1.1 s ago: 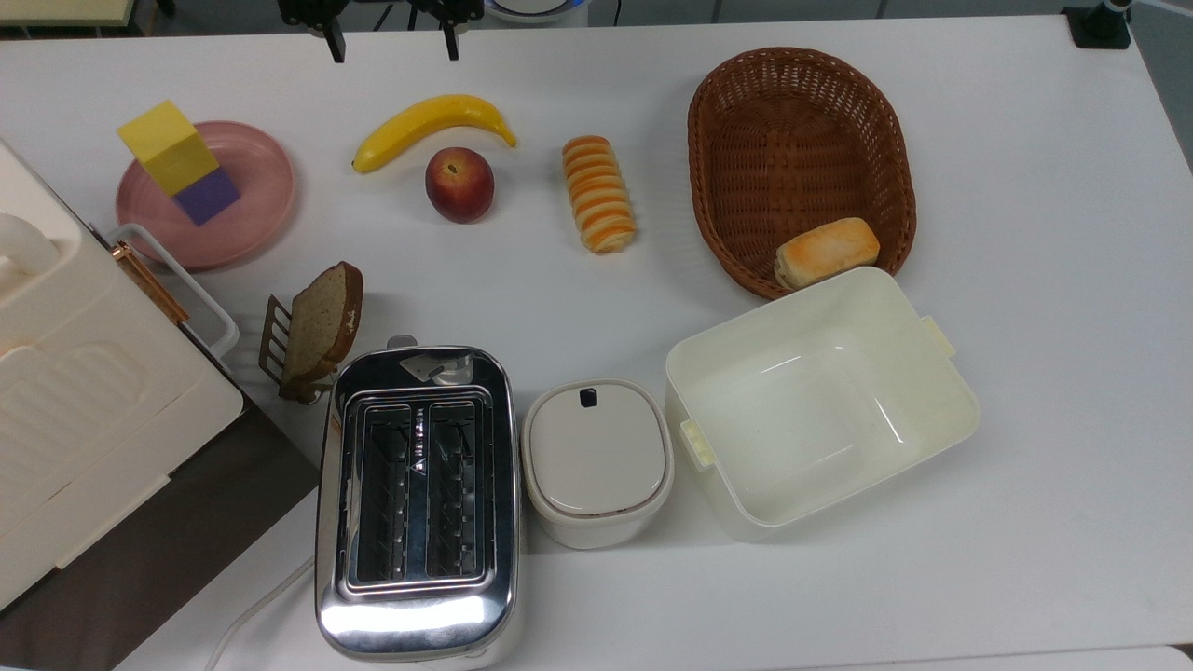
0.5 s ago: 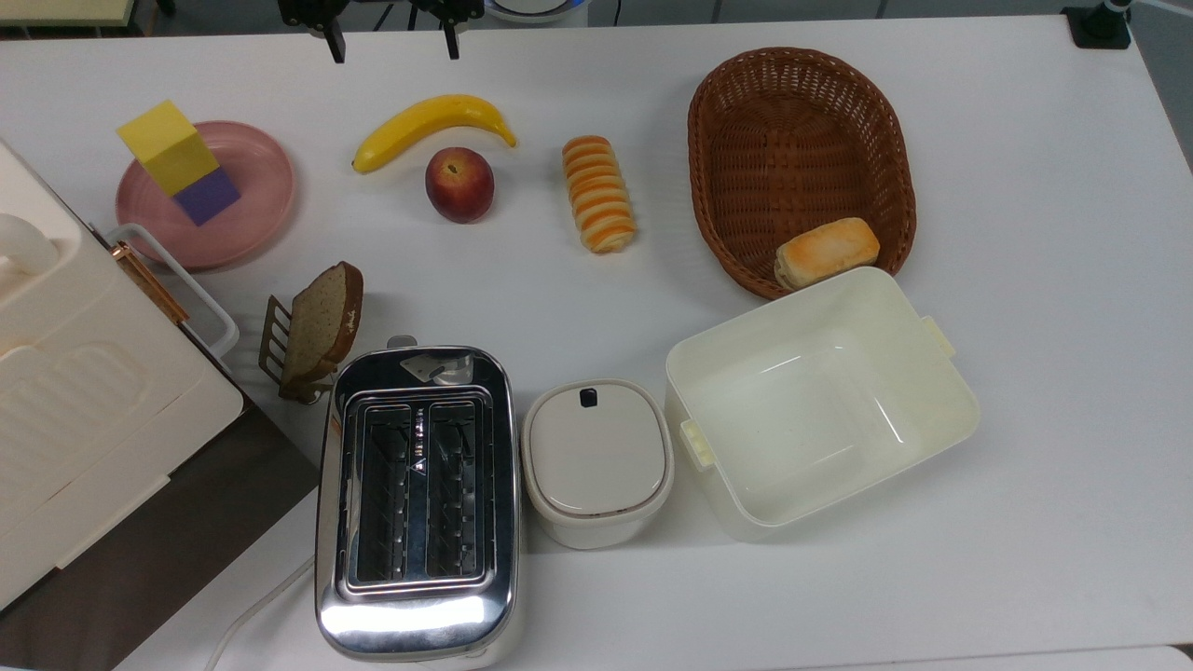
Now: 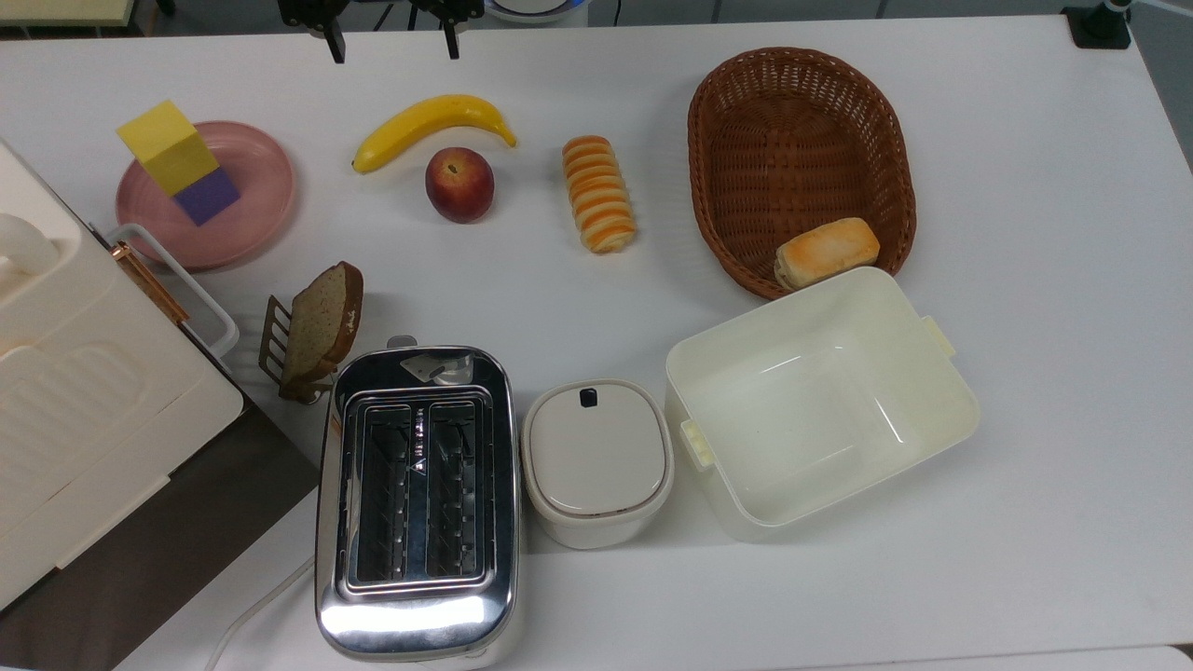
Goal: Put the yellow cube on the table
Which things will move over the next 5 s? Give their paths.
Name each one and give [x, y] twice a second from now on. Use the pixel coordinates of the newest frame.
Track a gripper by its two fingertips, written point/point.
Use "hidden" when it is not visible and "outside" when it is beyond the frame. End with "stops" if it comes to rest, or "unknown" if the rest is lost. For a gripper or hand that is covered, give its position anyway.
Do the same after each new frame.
yellow cube: [168, 147] [168, 147] [168, 147] [168, 147] [168, 147] [168, 147] [168, 147] [171, 150] [175, 159] [197, 146] [269, 156]
gripper: [342, 46]/[447, 41] [348, 40]/[448, 41] [338, 35]/[424, 61] [210, 28]/[265, 78] [102, 61]/[141, 120] [112, 94]/[149, 152] [129, 107]/[165, 164] [153, 135]/[190, 190] [159, 155]/[182, 188] [147, 127]/[172, 159] [259, 148]/[296, 176]

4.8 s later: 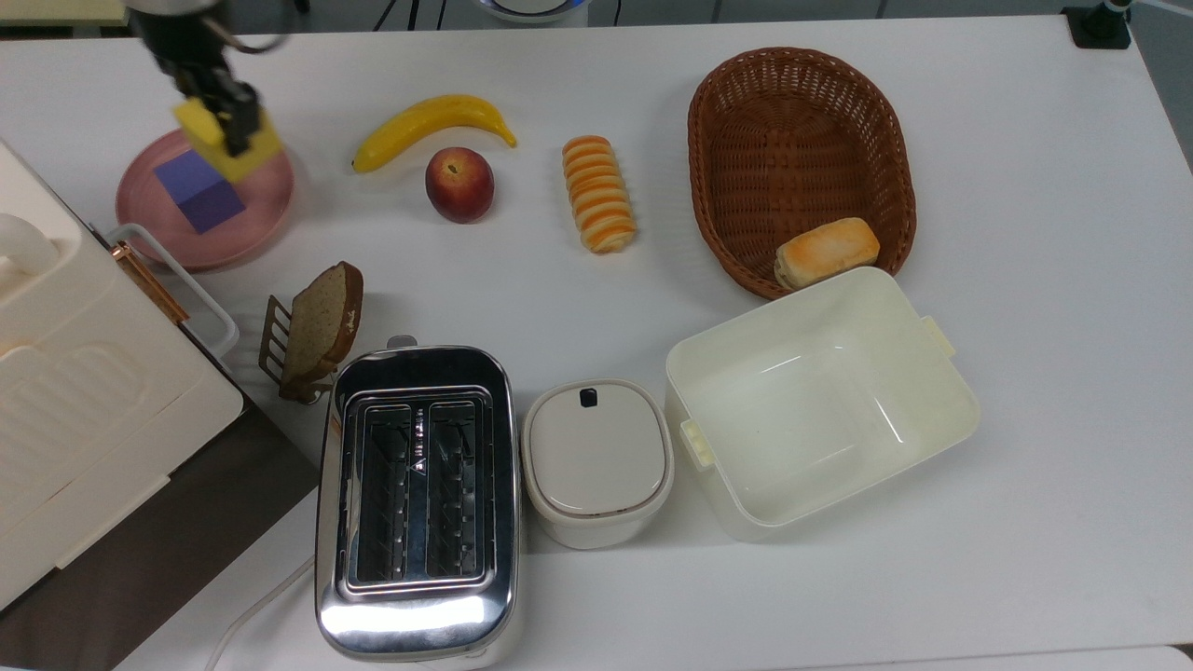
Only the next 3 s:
yellow cube: [227, 134] [323, 183] [396, 207] [421, 218] [443, 245] stops
gripper: [205, 121]/[237, 151] [301, 177]/[341, 203] [382, 203]/[428, 224] [395, 212]/[442, 232] [391, 218]/[468, 248] [384, 217]/[464, 249] [292, 106]/[382, 147]

